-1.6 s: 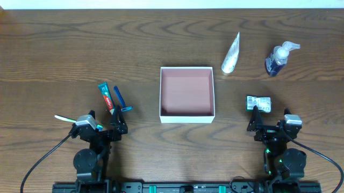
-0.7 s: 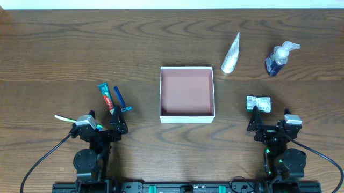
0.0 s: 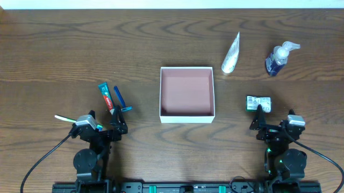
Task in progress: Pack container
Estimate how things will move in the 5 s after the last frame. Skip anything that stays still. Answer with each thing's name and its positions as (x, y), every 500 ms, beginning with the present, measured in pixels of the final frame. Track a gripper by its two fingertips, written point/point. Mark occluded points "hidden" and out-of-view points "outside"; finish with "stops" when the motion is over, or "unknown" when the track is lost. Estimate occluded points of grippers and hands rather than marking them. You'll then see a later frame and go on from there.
white cream tube: (232, 55) (232, 55) (232, 55) (232, 55) (232, 55) (232, 55) (232, 55) (231, 54) (235, 51) (230, 53) (192, 66)
robot's right gripper: (261, 106)/(289, 110) (257, 102)/(286, 102) (247, 61)/(277, 56) (229, 23)/(254, 18) (222, 35)/(245, 34) (225, 42)/(244, 43) (228, 46)/(243, 47) (233, 42)/(237, 43) (237, 42)/(237, 42) (253, 44)/(253, 44) (198, 56)/(198, 56)

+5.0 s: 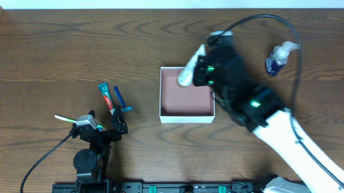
white cream tube: (192, 66) (184, 69) (175, 72) (170, 70) stops
robot's right gripper: (198, 56)/(198, 56) (181, 62)/(181, 62) (178, 62)/(178, 62) (175, 60)/(175, 60) (175, 59)/(175, 59) (169, 59)/(179, 59) (163, 58)/(179, 59) (171, 43)/(203, 45) (261, 38)/(292, 49) (283, 46)/(306, 64) (284, 42)/(303, 62)

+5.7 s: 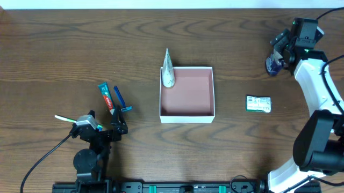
blue soap pump bottle: (278, 59) (278, 59) (278, 59) (278, 57) (275, 54) (271, 31) (226, 42) (197, 61) (191, 66) (187, 70) (185, 70)
robot's right gripper: (281, 38)/(296, 54) (283, 39)/(293, 49) (284, 40)/(293, 48) (286, 43)/(289, 45) (279, 39)/(283, 41) (281, 18)/(285, 19) (232, 30)/(236, 30) (199, 47)/(204, 47) (192, 53)/(196, 53) (183, 56)/(187, 55) (182, 58)/(186, 57)

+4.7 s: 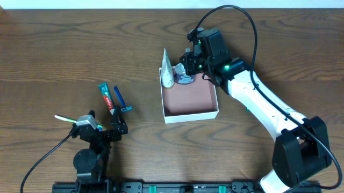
robot's right gripper: (182, 58)/(187, 57) (182, 58)/(186, 57) (179, 58)/(187, 56) (178, 58)/(185, 56) (173, 56)/(179, 54) (172, 54)/(181, 52) (173, 53)/(181, 51) (199, 58)/(203, 58) (198, 70)/(202, 70) (190, 79)/(195, 78) (187, 78)/(192, 78)

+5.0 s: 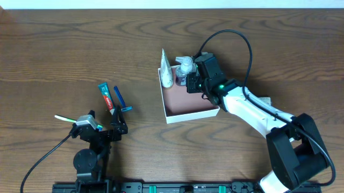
robot's right gripper: (187, 78)/(192, 78) (184, 76)/(189, 76) (185, 82)/(192, 82) (197, 87)/(201, 87) (208, 95)/(208, 95) (213, 103)/(213, 103) (214, 109)/(214, 109) (209, 112)/(209, 112) (202, 104)/(207, 103) (236, 82)/(259, 91) (248, 93)/(263, 113)

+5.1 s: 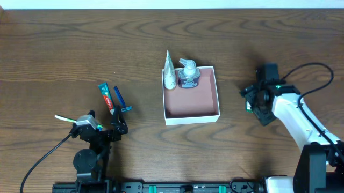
green and white soap packet: (259, 103) (259, 103) hidden hidden hidden (250, 102) (253, 103) (253, 104) (250, 104) (248, 105) (246, 110)
robot's right gripper: (248, 95)/(261, 116) (250, 97)/(259, 118) (259, 104)/(264, 115) (258, 103)/(265, 111) (243, 100)/(251, 103) (242, 109)/(249, 112) (239, 105)/(252, 109) (254, 90)/(268, 100) (253, 90)/(265, 101) (248, 97)/(260, 107) (247, 103)/(259, 112)

